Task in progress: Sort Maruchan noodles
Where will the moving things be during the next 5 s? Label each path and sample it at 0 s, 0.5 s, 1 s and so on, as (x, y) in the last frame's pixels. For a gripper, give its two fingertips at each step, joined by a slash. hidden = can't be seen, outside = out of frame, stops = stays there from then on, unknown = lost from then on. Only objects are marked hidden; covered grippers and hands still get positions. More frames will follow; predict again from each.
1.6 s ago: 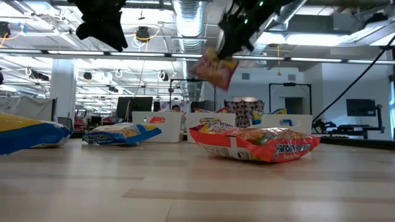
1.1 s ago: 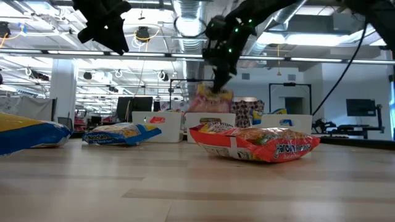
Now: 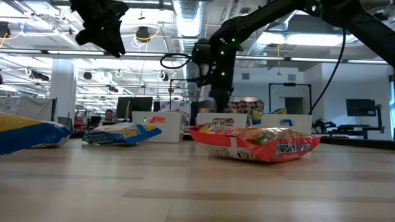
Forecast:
orange chicken ramen packet: (254, 144) (254, 144) (254, 144) (254, 144) (254, 144) (254, 144) (254, 144) (254, 144) (233, 139) (206, 132) (176, 128)
blue soy sauce ramen packet: (12, 133) (12, 133) (12, 133) (12, 133) (12, 133) (12, 133) (12, 133) (12, 133) (9, 135) (6, 138) (3, 141)
robot's left gripper: (120, 56)/(124, 54) (122, 51)/(126, 46) (112, 22)/(113, 13) (75, 18)/(74, 7) (57, 4)/outside (29, 27)/(17, 7) outside outside outside outside outside
robot's right gripper: (220, 114)/(220, 113) (223, 90)/(226, 88) (223, 61)/(227, 66) (233, 22)/(236, 33) outside/(261, 6) outside outside (299, 30)/(300, 39) (298, 79)/(299, 79) (286, 159)/(288, 147) (213, 141)/(228, 141)

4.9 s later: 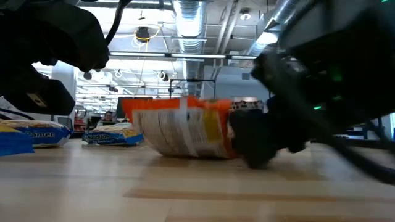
orange chicken ramen packet: (184, 127) (142, 134) (100, 141) stops
blue soy sauce ramen packet: (3, 141) (3, 141) (3, 142) (4, 140) (5, 139) (6, 137) (3, 121) (2, 103) (8, 79) stops
robot's right gripper: (228, 147)/(241, 142) (163, 133)/(181, 143) (143, 116)/(161, 129) (147, 118)/(163, 129) (151, 119)/(166, 129) (153, 120)/(167, 129) (122, 108)/(137, 126) (122, 56)/(136, 79) outside outside outside

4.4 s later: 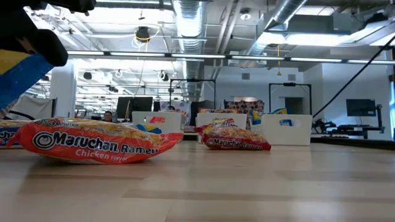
orange chicken ramen packet: (97, 141) (97, 141) (97, 141) (97, 141) (97, 141) (98, 141) (98, 141) (98, 141) (99, 141) (105, 141) (110, 141)
blue soy sauce ramen packet: (9, 81) (9, 81) (9, 81) (10, 83) (12, 84) (20, 117) (20, 117) (19, 117) (19, 118) (21, 120) (28, 127)
robot's right gripper: outside outside outside outside outside outside/(158, 39) (137, 2)/(153, 46) (129, 8)/(148, 49) (118, 10)/(136, 48) (64, 41)/(92, 86) (72, 57)/(102, 101)

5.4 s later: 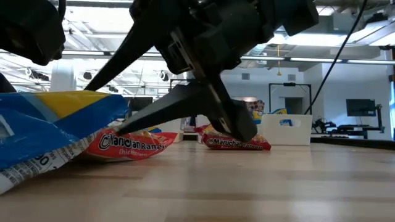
orange chicken ramen packet: (111, 141) (106, 141) (102, 141) (100, 141) (93, 140) stops
blue soy sauce ramen packet: (38, 136) (40, 149) (31, 147) (37, 138) (99, 77) (188, 51) (233, 66) (266, 88) (281, 109) (279, 119) (280, 122)
robot's left gripper: outside outside outside outside outside outside outside (148, 2)/(148, 2) (150, 13)/(150, 13) (149, 14)/(149, 14) (148, 18)/(148, 18)
robot's right gripper: (90, 87)/(123, 128) (59, 96)/(99, 145) (33, 126)/(71, 163) (64, 127)/(65, 129) (148, 39)/(148, 39) (221, 19)/(222, 19) (266, 47)/(266, 47) (287, 71)/(287, 71) (285, 99)/(285, 99) (285, 112)/(284, 111) (288, 111)/(286, 109)

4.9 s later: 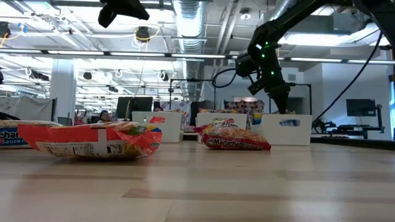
orange chicken ramen packet: (91, 140) (91, 140) (91, 140) (91, 140) (91, 140) (91, 140) (91, 140) (117, 141) (123, 140) (137, 134) (115, 109)
robot's left gripper: (149, 18)/(149, 18) (148, 23)/(150, 18) (145, 23)/(150, 14) (114, 59)/(122, 47) (91, 83)/(102, 70) (73, 97)/(85, 84) (68, 130)/(83, 118) (75, 158)/(92, 145) (99, 154)/(103, 151) (118, 123)/(118, 123) (112, 82)/(112, 82)
robot's right gripper: (286, 113)/(284, 111) (281, 90)/(282, 88) (276, 64)/(278, 63) (275, 50)/(279, 53) (274, 35)/(279, 42) (273, 17)/(278, 27) (270, 2)/(275, 15) outside/(273, 13) outside/(271, 12) outside/(270, 13) outside/(258, 9)

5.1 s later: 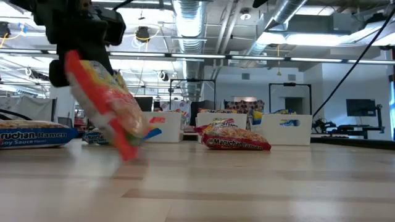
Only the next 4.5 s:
orange chicken ramen packet: (107, 104) (113, 99) (114, 137) stops
robot's left gripper: (112, 74)/(112, 74) (118, 55)/(118, 55) (116, 70)/(116, 70) (119, 86)/(121, 81) (91, 111)/(95, 105) (98, 103)/(101, 94) (89, 122)/(94, 114) (94, 138)/(100, 129) (101, 130)/(102, 129) (102, 113)/(102, 113)

